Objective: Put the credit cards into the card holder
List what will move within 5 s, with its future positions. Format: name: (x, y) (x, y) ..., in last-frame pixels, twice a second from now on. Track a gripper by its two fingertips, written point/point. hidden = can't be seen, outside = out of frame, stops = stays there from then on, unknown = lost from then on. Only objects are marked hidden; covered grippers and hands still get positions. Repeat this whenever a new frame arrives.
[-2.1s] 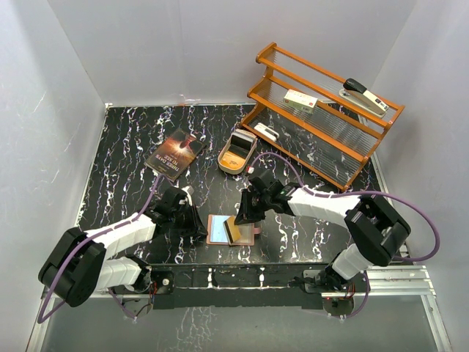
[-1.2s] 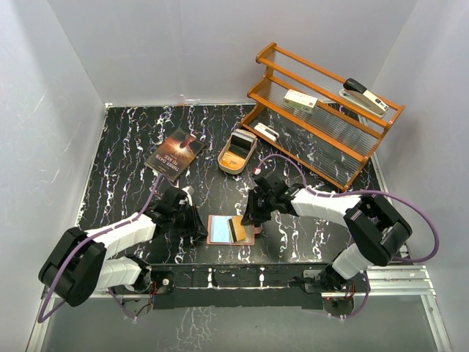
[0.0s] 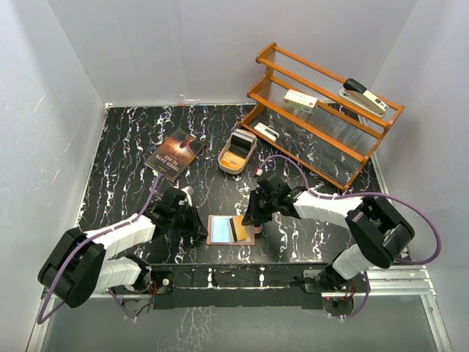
gold credit card with black stripe: (238, 228) (236, 228) (235, 228) (231, 227) (228, 227) (225, 227) stops
robot's left gripper: (206, 233)/(207, 233) (207, 233)/(208, 233) (208, 233)/(209, 233) (209, 234)/(209, 234) (209, 234)/(210, 234) (209, 234)/(210, 234) (207, 234)/(209, 233) (197, 221)/(209, 218) (186, 208)/(208, 207) (181, 205)/(204, 205) (181, 206)/(204, 206)
robot's right gripper: (243, 222)/(244, 222) (241, 222)/(243, 223) (240, 222)/(241, 222) (234, 221)/(238, 222) (235, 220)/(241, 222) (227, 224)/(233, 225) (225, 226)/(229, 226) (218, 188)/(227, 185) (221, 161)/(232, 155) (222, 160)/(233, 152) (229, 158)/(236, 153)

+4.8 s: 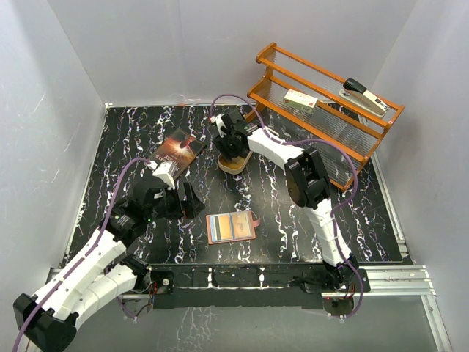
robot's right gripper: (227, 160)/(236, 153) (230, 155)/(234, 152) (232, 153)/(233, 152) (230, 156)/(238, 150) (232, 152)/(243, 143) (236, 138)/(247, 129) (238, 139)/(248, 129) (242, 138)/(251, 130) (245, 134)/(248, 131) (242, 136)/(243, 135) (244, 134)/(245, 133)

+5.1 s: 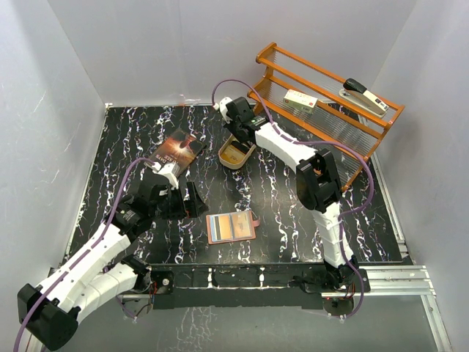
black credit card: (240, 144) (236, 158) (232, 174) (227, 190) (223, 196) (221, 203) (222, 209) (222, 215) (225, 221) (228, 226) (229, 226)
robot's left gripper: (184, 210)/(207, 207) (193, 209)/(212, 204) (208, 194)/(218, 188) (220, 181)/(222, 179) (218, 186)/(219, 186) (214, 200)/(215, 199) (213, 206)/(214, 205) (218, 208)/(219, 207) (224, 214)/(225, 214) (227, 219)/(228, 218) (227, 218)/(228, 218)
robot's right gripper: (243, 135)/(244, 134) (239, 143)/(241, 143) (235, 174)/(236, 173) (231, 184)/(232, 184) (232, 188)/(235, 189) (242, 199)/(249, 200) (248, 210)/(256, 210) (248, 218)/(254, 218) stops

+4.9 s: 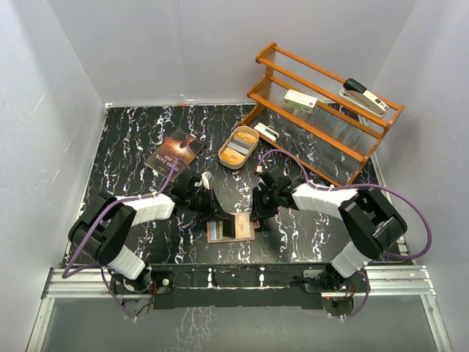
robot's left gripper: (227, 218)/(228, 218) (226, 218)/(227, 218) (227, 218)/(228, 218) (224, 216)/(231, 214) (217, 216)/(229, 212) (216, 214)/(230, 210) (211, 218)/(226, 213) (214, 220)/(228, 214) (220, 220)/(233, 213) (225, 221)/(238, 214) (228, 221)/(240, 214)
robot's right gripper: (250, 219)/(253, 219) (251, 219)/(253, 219) (251, 220)/(253, 220) (251, 218)/(253, 218) (251, 216)/(253, 216) (248, 216)/(253, 216) (246, 220)/(252, 220) (243, 224)/(249, 224) (241, 225)/(248, 225) (245, 220)/(259, 219) (251, 221)/(257, 220)

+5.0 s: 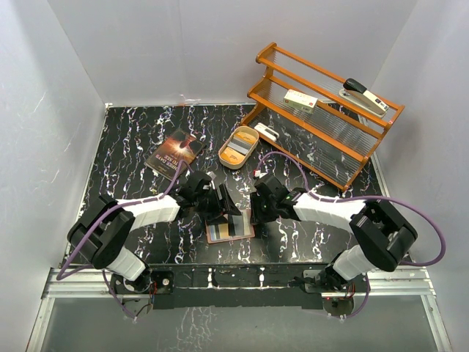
gold credit card with black stripe: (222, 227) (221, 227) (220, 228) (220, 228) (220, 228) (219, 228) (219, 227) (222, 227) (227, 227) (233, 227) (237, 227)
robot's left gripper: (228, 221)/(240, 214) (231, 223)/(243, 215) (230, 221)/(244, 213) (214, 212)/(228, 204) (206, 218)/(217, 211) (208, 219)/(219, 211) (209, 219)/(220, 210) (215, 216)/(224, 206) (225, 219)/(234, 210) (226, 217)/(237, 209) (202, 211)/(222, 204)
robot's right gripper: (251, 221)/(257, 220) (251, 222)/(254, 222) (253, 222)/(258, 221) (240, 215)/(245, 215) (222, 225)/(226, 225) (223, 229)/(227, 229) (222, 229)/(226, 228) (224, 224)/(230, 223) (238, 201)/(247, 200) (243, 200)/(253, 198) (233, 181)/(246, 176)

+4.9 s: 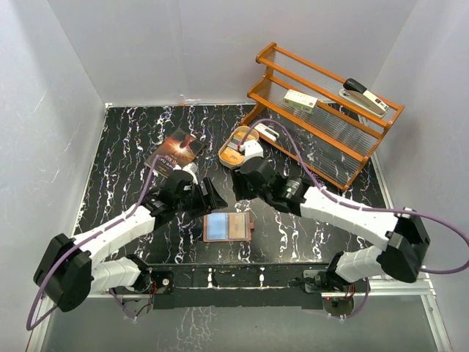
robot's left gripper: (211, 211)/(226, 204) (186, 205)/(209, 200) (174, 200)/(200, 198) stops
robot's right gripper: (235, 188)/(248, 183) (233, 164)/(245, 158) (234, 154)/(246, 145) (237, 148)/(248, 139) (239, 142)/(248, 134) (238, 140)/(247, 132) (239, 140)/(247, 132) (240, 139)/(247, 132) stops

